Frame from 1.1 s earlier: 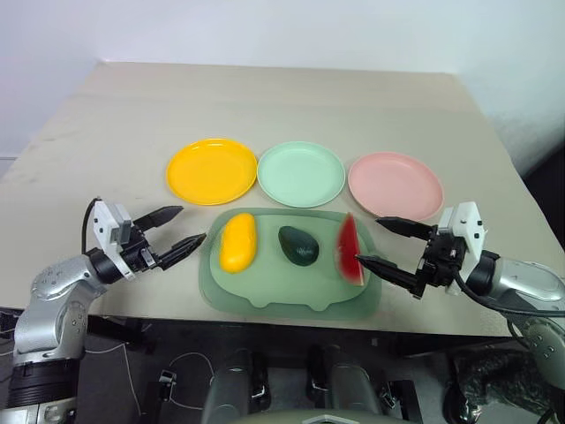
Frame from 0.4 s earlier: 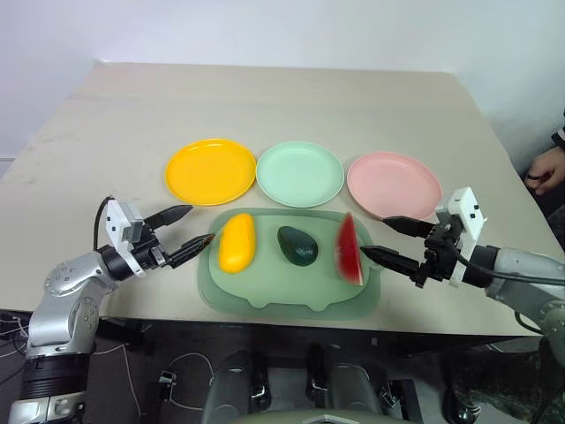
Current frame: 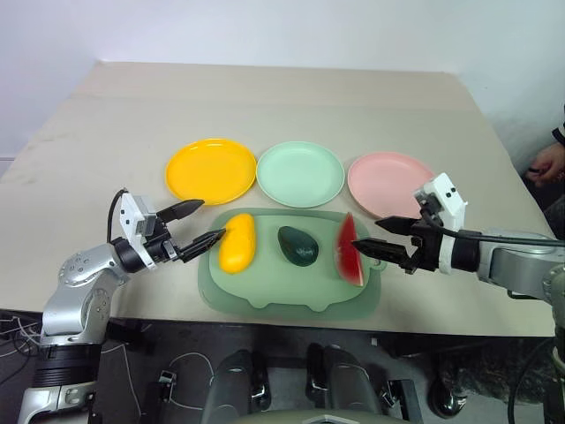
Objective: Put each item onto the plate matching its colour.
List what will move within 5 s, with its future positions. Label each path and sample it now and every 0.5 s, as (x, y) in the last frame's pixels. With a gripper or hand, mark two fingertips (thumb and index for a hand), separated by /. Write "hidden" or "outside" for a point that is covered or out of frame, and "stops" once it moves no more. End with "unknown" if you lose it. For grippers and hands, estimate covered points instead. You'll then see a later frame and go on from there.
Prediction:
red watermelon slice: (350, 251) (350, 251) (350, 252) (358, 237) (387, 176) (402, 182) (407, 183) hidden (409, 183) stops
dark green avocado: (298, 246) (298, 246) (298, 246) (298, 246) (298, 246) (295, 246) (295, 246) (295, 246) (295, 246) (293, 246) (296, 233)
left gripper: (205, 201)/(227, 229) (211, 196)/(232, 224) (213, 196)/(235, 224) (211, 198)/(233, 226) (205, 200)/(228, 227) (200, 201)/(223, 228) (200, 198)/(223, 226) (202, 201)/(223, 230) (206, 207)/(225, 239) (207, 201)/(227, 234) (200, 208)/(218, 241)
right gripper: (374, 223)/(350, 242) (354, 236)/(329, 251) (358, 246)/(335, 261) (365, 232)/(347, 245) (395, 176)/(374, 185) (403, 177)/(381, 187) (385, 166)/(357, 180) (340, 195)/(314, 213) (309, 224)/(286, 245) (298, 233)/(275, 256) (303, 229)/(282, 248)

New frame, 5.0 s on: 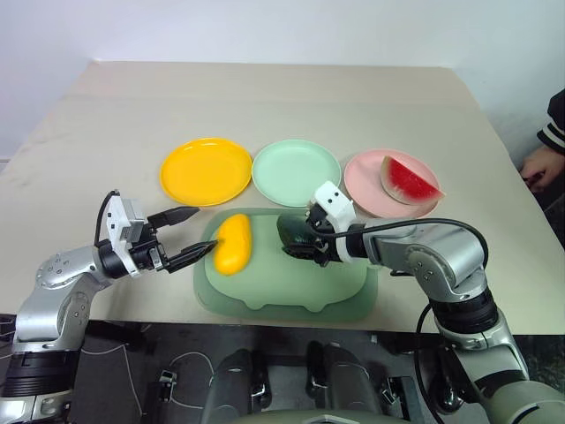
red watermelon slice: (409, 183) hidden (397, 179) (399, 180) (405, 183) (408, 184) stops
dark green avocado: (296, 233) (298, 170) (291, 178) (292, 177) (298, 177) (301, 177) stops
yellow mango: (233, 244) (230, 245) (224, 246) (225, 246) (230, 245) (233, 244) (236, 243) (236, 242) (222, 209) (208, 163) (212, 165)
left gripper: (200, 208)/(218, 241) (190, 211)/(209, 244) (192, 213)/(213, 244) (193, 212)/(214, 243) (197, 214)/(220, 244) (209, 216)/(236, 238) (220, 220)/(251, 236) (225, 229)/(255, 245) (212, 201)/(240, 212) (201, 159)/(227, 168) (197, 155)/(226, 166)
right gripper: (303, 229)/(282, 248) (303, 162)/(281, 181) (297, 161)/(275, 183) (307, 152)/(283, 178) (321, 178)/(298, 208) (320, 186)/(298, 219) (320, 193)/(298, 227) (326, 192)/(302, 225) (328, 190)/(303, 221) (328, 189)/(303, 219) (331, 188)/(305, 217)
human hand: (531, 190)/(524, 183) (527, 187)/(519, 179) (516, 181)/(509, 173) (518, 181)/(511, 174) (524, 184)/(517, 177) (529, 189)/(521, 182) (532, 193)/(525, 185) outside outside outside outside

